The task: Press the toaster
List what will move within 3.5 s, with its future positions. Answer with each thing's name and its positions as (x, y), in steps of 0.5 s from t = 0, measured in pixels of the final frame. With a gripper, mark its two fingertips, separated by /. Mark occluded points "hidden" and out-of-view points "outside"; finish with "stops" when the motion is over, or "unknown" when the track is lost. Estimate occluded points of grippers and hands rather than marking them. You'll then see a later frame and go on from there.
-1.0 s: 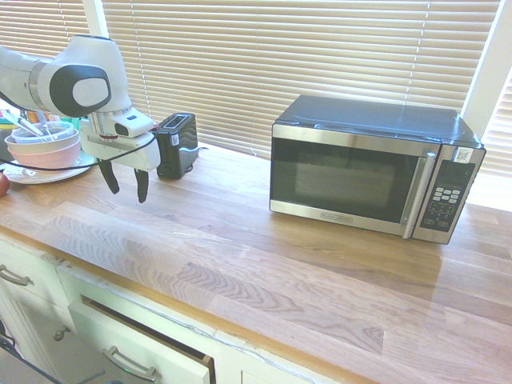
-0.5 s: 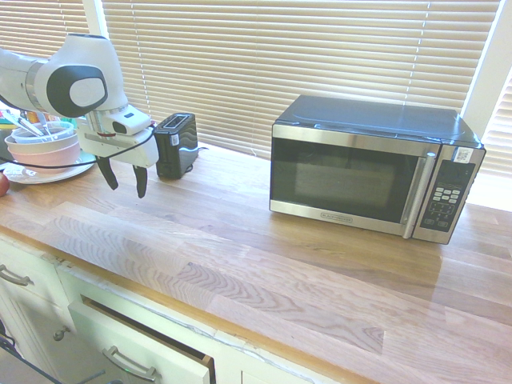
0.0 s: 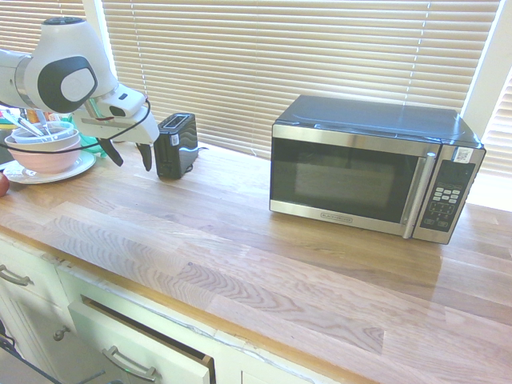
gripper: (149, 166)/(122, 162) (149, 139)/(123, 137) (147, 123)/(122, 122) (144, 120)/(127, 119) (154, 124)/(145, 124) (157, 126)/(157, 126) (160, 132)/(160, 132) (168, 143)/(168, 143)

